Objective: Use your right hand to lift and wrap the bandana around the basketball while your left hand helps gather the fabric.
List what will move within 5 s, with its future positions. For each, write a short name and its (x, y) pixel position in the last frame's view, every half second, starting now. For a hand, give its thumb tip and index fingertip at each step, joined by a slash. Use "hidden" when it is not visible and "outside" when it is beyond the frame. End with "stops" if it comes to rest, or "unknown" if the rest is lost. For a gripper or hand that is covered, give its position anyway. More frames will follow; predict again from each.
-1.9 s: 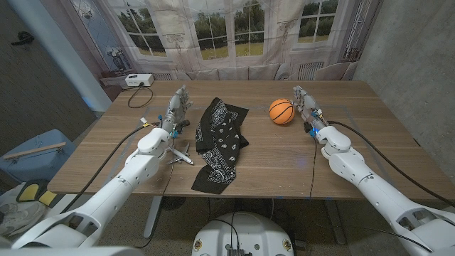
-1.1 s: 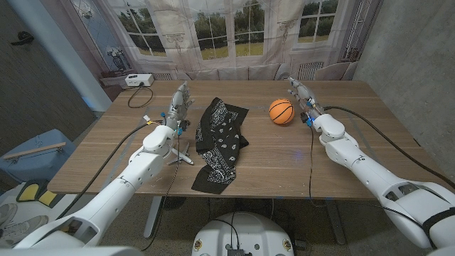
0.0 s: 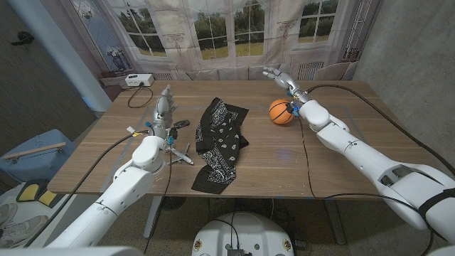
right robot hand: (264, 75)/(264, 68) (248, 77)/(250, 69) (237, 82)/(237, 74) (228, 87)/(227, 78) (219, 92)/(216, 82) (213, 96)/(208, 85) (212, 98)/(201, 88) (212, 102)/(200, 92) (216, 103)/(205, 93) (218, 104)/(207, 95) (219, 106)/(208, 97)

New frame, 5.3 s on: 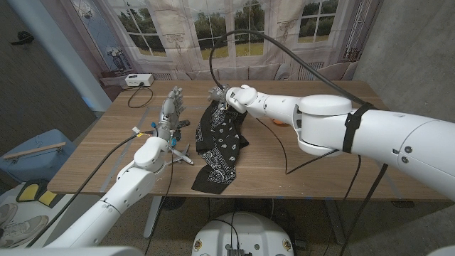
black paisley bandana: (220, 144) (220, 145) (220, 146) (221, 136) (224, 119) (230, 105) (237, 95) (244, 89) (251, 82) (258, 76) (264, 70)
left robot hand: (184, 108)/(177, 87) (185, 108)/(178, 87) (185, 109)/(178, 89) (187, 110)/(183, 90) (188, 110)/(190, 90) (189, 109)/(195, 90) (189, 108)/(199, 90) (191, 107)/(201, 92) (192, 105)/(202, 93) (193, 104)/(204, 94) (201, 103)/(212, 96)
right robot hand: (220, 107)/(209, 99) (220, 110)/(213, 105) (220, 111)/(216, 106) (222, 96)/(218, 89) (230, 72)/(227, 65) (241, 53)/(239, 46) (255, 38)/(251, 31) (265, 25)/(262, 21) (275, 13)/(272, 10) (285, 1)/(283, 0) outside

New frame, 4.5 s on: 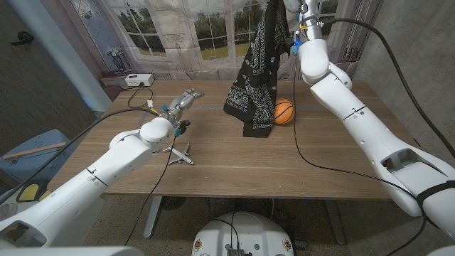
black paisley bandana: (258, 76) (264, 70) (269, 63) (279, 59) (291, 55) (287, 55) (278, 57) (278, 53) (283, 48) (290, 55) (297, 62)
left robot hand: (193, 104)/(204, 94) (201, 103)/(212, 96) (209, 102)/(220, 97) (216, 101)/(227, 96) (222, 101)/(232, 92) (235, 98)/(239, 87) (244, 93)/(240, 84) (235, 80)/(233, 72) (223, 63)/(223, 55) (216, 50)/(215, 42) (218, 46)/(215, 37)
right robot hand: (285, 1)/(283, 0) outside outside outside outside outside outside outside outside outside (400, 1)/(394, 0)

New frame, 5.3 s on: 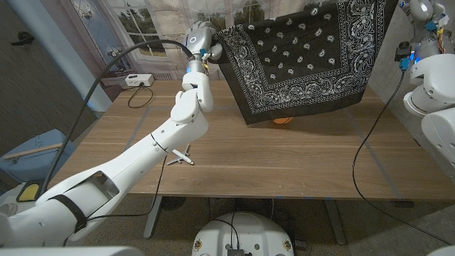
black paisley bandana: (300, 64) (299, 72) (298, 77) (297, 82) (303, 92) (308, 107) (308, 121) stops
left robot hand: (220, 46)/(217, 36) (223, 54)/(218, 43) (225, 58)/(221, 47) (228, 62)/(223, 50) (238, 67)/(220, 50) (246, 70)/(218, 49) (246, 71)/(218, 48) (243, 70)/(223, 50) (237, 61)/(229, 51) (229, 51)/(222, 43) (216, 49)/(212, 37)
right robot hand: (400, 3)/(395, 0) (390, 12)/(382, 5) (382, 21)/(375, 14) (375, 30)/(368, 24) (369, 38)/(361, 33) (363, 48)/(358, 43) (356, 51)/(360, 46) (341, 47)/(353, 39) (317, 53)/(327, 42) (295, 65)/(303, 52) (279, 76)/(287, 62)

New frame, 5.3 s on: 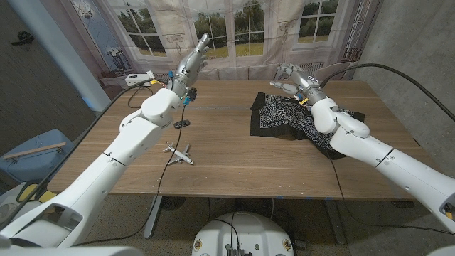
black paisley bandana: (309, 122) (309, 122) (309, 122) (310, 122) (312, 123) (313, 123) (308, 122) (289, 114) (270, 106) (257, 94) (251, 80)
left robot hand: (208, 48)/(207, 34) (207, 49)/(203, 35) (207, 49)/(203, 35) (208, 49)/(204, 36) (210, 49)/(205, 35) (211, 49)/(206, 35) (211, 49)/(206, 35) (209, 50)/(204, 38) (208, 51)/(202, 40) (205, 50)/(198, 42) (203, 48)/(195, 44)
right robot hand: (270, 83)/(277, 68) (262, 98)/(269, 82) (265, 107)/(272, 91) (270, 113)/(278, 97) (276, 114)/(285, 99) (278, 114)/(287, 98) (275, 113)/(284, 94) (261, 99)/(271, 80) (247, 85)/(258, 65) (242, 66)/(256, 49) (245, 49)/(262, 34)

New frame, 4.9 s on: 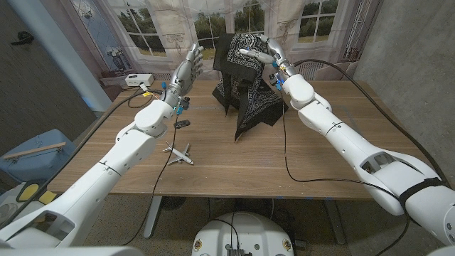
black paisley bandana: (248, 82) (262, 70) (271, 80) (274, 90) (273, 96) (272, 101) (270, 103) stops
left robot hand: (203, 48)/(195, 44) (203, 48)/(195, 43) (205, 46)/(198, 41) (208, 45)/(201, 40) stops
right robot hand: (240, 51)/(257, 36) (265, 38)/(284, 26) (271, 55)/(287, 38) (271, 74)/(283, 54) (271, 86)/(274, 66) (268, 94)/(264, 75) (265, 102)/(256, 84) (262, 107)/(251, 92) (258, 106)/(253, 90) (254, 105)/(255, 88) (251, 104)/(256, 87)

